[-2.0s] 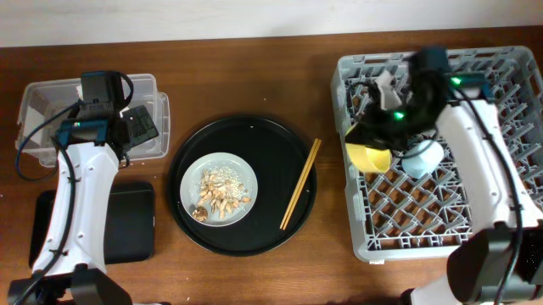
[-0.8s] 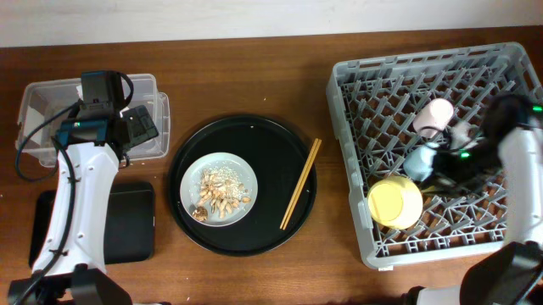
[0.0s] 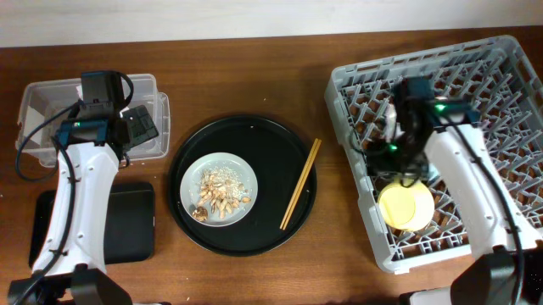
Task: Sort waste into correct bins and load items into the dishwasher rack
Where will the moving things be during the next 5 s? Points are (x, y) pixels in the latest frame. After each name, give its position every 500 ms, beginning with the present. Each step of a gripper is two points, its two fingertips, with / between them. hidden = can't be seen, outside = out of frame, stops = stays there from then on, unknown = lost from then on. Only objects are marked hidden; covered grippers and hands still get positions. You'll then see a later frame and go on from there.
yellow bowl: (406, 205) (406, 204) (389, 201) (380, 204) (375, 207) stops
grey dishwasher rack: (446, 153) (446, 153) (443, 156) (437, 158) stops
pink cup: hidden (437, 115) (434, 119) (424, 121) (418, 122) stops
light blue cup: (426, 164) (426, 164) (418, 163) (411, 165) stops
wooden chopstick: (299, 183) (299, 183) (299, 183) (299, 183) (296, 182) (298, 174) (314, 156) (330, 138) (340, 127) stops
wooden chopstick: (302, 185) (302, 185) (302, 185) (302, 185) (302, 185) (303, 186) (303, 186) (303, 186) (303, 186) (298, 181) (312, 155)
robot's right gripper: (372, 174)/(401, 177) (350, 155)/(358, 155) (344, 146)/(348, 146) (296, 152)/(316, 152) (295, 170)/(304, 172) (296, 175)/(297, 175) (354, 103)/(355, 103) (327, 117)/(341, 117) (292, 185)/(307, 190) (296, 189)/(302, 191) (326, 101)/(327, 101)

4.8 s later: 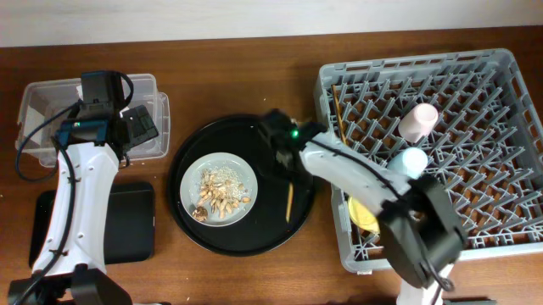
wooden chopstick: (292, 175) (341, 124) stops
small pale grey plate: (219, 189) (219, 189) (219, 189) (219, 189) (208, 184) (181, 171) (150, 165) (108, 183) (101, 185) (110, 189) (107, 190)
rice and peanut shell scraps: (221, 194) (221, 194) (221, 194) (221, 194) (209, 189) (182, 175) (151, 169) (107, 195) (98, 204) (103, 214) (103, 222)
robot's left gripper: (96, 144)/(139, 125) (96, 144)/(139, 125) (96, 144)/(139, 125) (97, 144)/(140, 125) (248, 181)/(274, 184) (248, 196)/(248, 196) (171, 150)/(171, 150) (114, 148)/(114, 148) (106, 145)/(106, 145) (100, 149)/(100, 149) (80, 155)/(80, 155)
robot's right gripper: (295, 180)/(295, 180) (337, 107)/(350, 105) (421, 98)/(468, 113) (489, 117)/(533, 148) stops

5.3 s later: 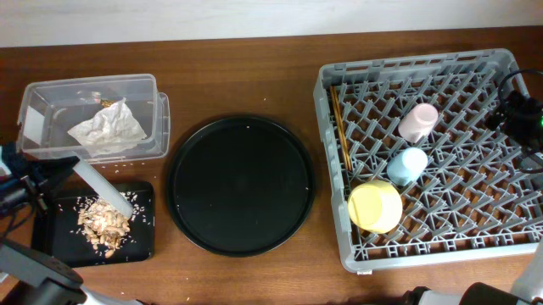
small pale grey plate: (103, 188) (213, 174) (241, 186) (243, 187) (243, 188) (342, 114) (354, 96) (350, 110) (351, 118) stops
robot's left gripper: (77, 159)/(77, 159) (259, 165)/(259, 165) (213, 148)/(237, 147) (71, 162)/(113, 130) stops
robot's right gripper: (489, 117)/(533, 148) (489, 117)/(533, 148) (489, 117)/(532, 148) (313, 151)/(351, 149) (276, 185)/(280, 185) (400, 100)/(400, 100) (390, 102)/(390, 102) (364, 109)/(392, 112) (366, 136)/(414, 146) (321, 180)/(373, 180) (351, 192)/(384, 189)

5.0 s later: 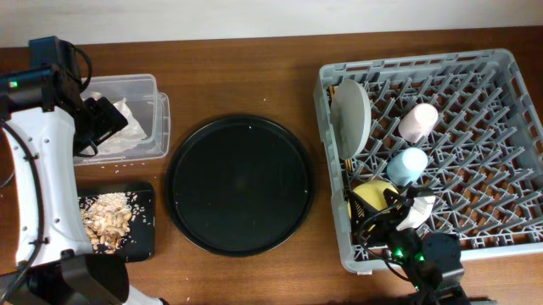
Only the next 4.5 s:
robot's left gripper: (70, 161)/(112, 129) (70, 161)/(112, 129) (70, 161)/(112, 129) (75, 163)/(117, 131) (140, 192)/(178, 182) (133, 201)/(177, 195) (126, 197)/(173, 193) stops
robot's right gripper: (353, 193)/(385, 190) (370, 185)/(410, 180) (380, 185)/(424, 180) stops

